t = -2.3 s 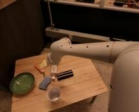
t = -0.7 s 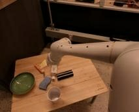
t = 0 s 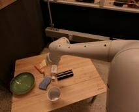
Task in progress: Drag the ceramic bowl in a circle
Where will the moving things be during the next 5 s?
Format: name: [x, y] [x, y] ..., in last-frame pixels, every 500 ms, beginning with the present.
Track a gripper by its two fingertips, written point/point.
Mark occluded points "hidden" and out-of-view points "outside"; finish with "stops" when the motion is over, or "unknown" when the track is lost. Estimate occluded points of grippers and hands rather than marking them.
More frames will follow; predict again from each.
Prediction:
robot's right gripper: [40, 68]/[55, 64] [39, 67]/[53, 65] [34, 71]/[47, 68] [33, 72]/[40, 71] [31, 74]/[37, 72] [29, 76]/[37, 74] [28, 78]/[38, 75] [27, 80]/[37, 76] [27, 80]/[37, 77] [28, 80]/[35, 78] [31, 79]/[32, 78]

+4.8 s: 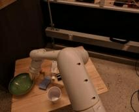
green ceramic bowl: [21, 84] [23, 83] [28, 80] [30, 85] [32, 90] [28, 92] [24, 92] [30, 85] [35, 81] [36, 90] [26, 97]
blue sponge: [45, 83] [45, 83] [45, 83] [47, 83] [48, 83] stops
robot's right gripper: [30, 79]/[32, 78] [33, 75]/[33, 75] [37, 72]/[38, 72] [45, 72]/[46, 72] [43, 79]/[43, 79] [36, 85]/[37, 85] [29, 82]/[30, 81] [34, 73]/[34, 73] [44, 71]/[44, 71] [43, 79]/[44, 79] [33, 88]/[34, 87]

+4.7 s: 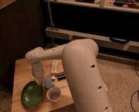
green ceramic bowl: [32, 95] [21, 98] [20, 87] [29, 86] [36, 87] [30, 96] [20, 98] [19, 91] [27, 83] [37, 84] [38, 92]
blue sponge: [49, 83] [48, 83] [48, 83] [49, 83] [49, 83] [49, 83] [49, 83] hidden hidden [50, 82] [53, 81]
robot's right gripper: [40, 83]/[41, 82] [29, 87]/[30, 86] [28, 77]/[28, 77] [37, 72]/[38, 72] [45, 76]/[46, 76] [38, 86]/[39, 85] [27, 87]/[28, 87] [23, 81]/[24, 80] [35, 73]/[36, 72] [49, 74]/[49, 74] [46, 82]/[47, 81]

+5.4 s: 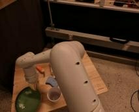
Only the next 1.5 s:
green ceramic bowl: [28, 101] [21, 98] [25, 87] [34, 82]
robot's right gripper: [35, 89]/[36, 88] [28, 87]/[28, 86] [32, 76]/[33, 76] [42, 73]/[42, 73]

